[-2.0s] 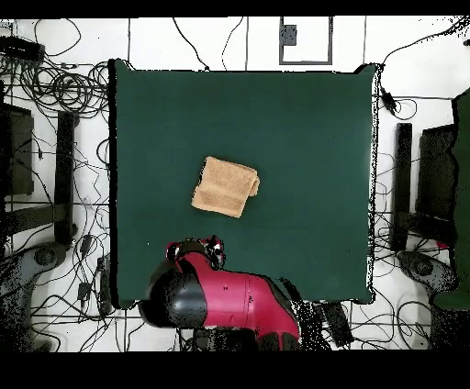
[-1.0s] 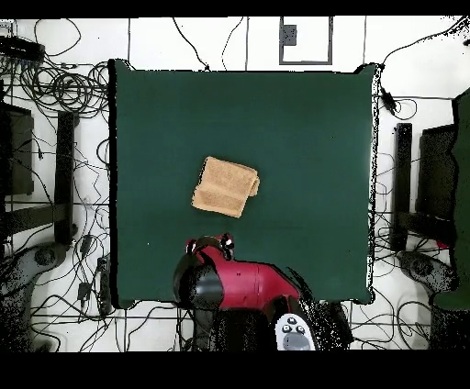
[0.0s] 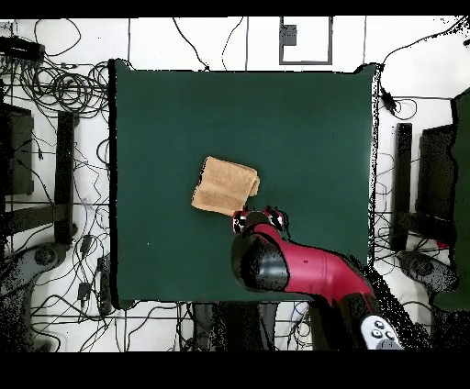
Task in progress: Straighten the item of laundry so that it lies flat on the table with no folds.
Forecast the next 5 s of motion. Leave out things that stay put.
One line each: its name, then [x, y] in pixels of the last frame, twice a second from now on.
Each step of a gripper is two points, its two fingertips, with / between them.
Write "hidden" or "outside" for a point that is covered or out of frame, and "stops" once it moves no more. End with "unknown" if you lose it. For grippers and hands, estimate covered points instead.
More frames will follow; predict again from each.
gripper: [253, 204]/[268, 204] [259, 189]/[274, 190] [251, 187]/[266, 187] [239, 193]/[253, 192] [232, 197]/[246, 195] [228, 198]/[242, 195] [229, 195]/[243, 192] [239, 190]/[253, 188] [249, 184]/[263, 182] [252, 181]/[267, 179] [258, 182]/[272, 180]

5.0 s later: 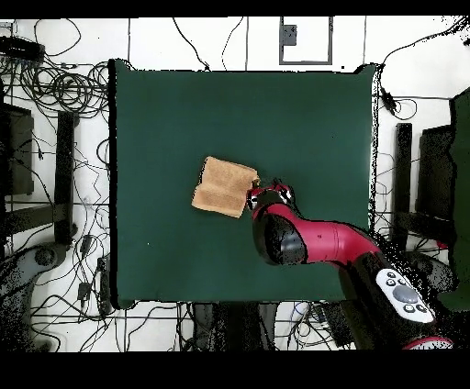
gripper: [257, 182]/[272, 180] [258, 181]/[272, 179] [255, 181]/[269, 178] [249, 183]/[263, 181] [243, 182]/[257, 179] [241, 176]/[255, 174] [237, 172]/[251, 169] [227, 174]/[241, 171] [225, 175]/[238, 172] stops

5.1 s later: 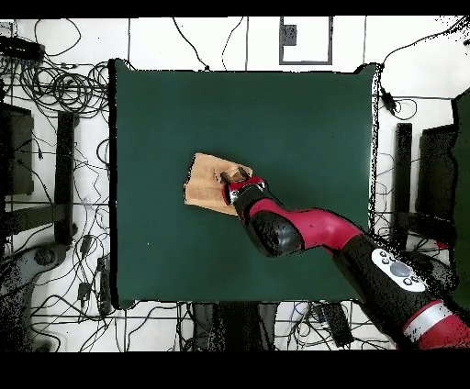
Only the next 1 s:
gripper: [223, 174]/[236, 171] [220, 173]/[233, 170] [225, 172]/[225, 172]

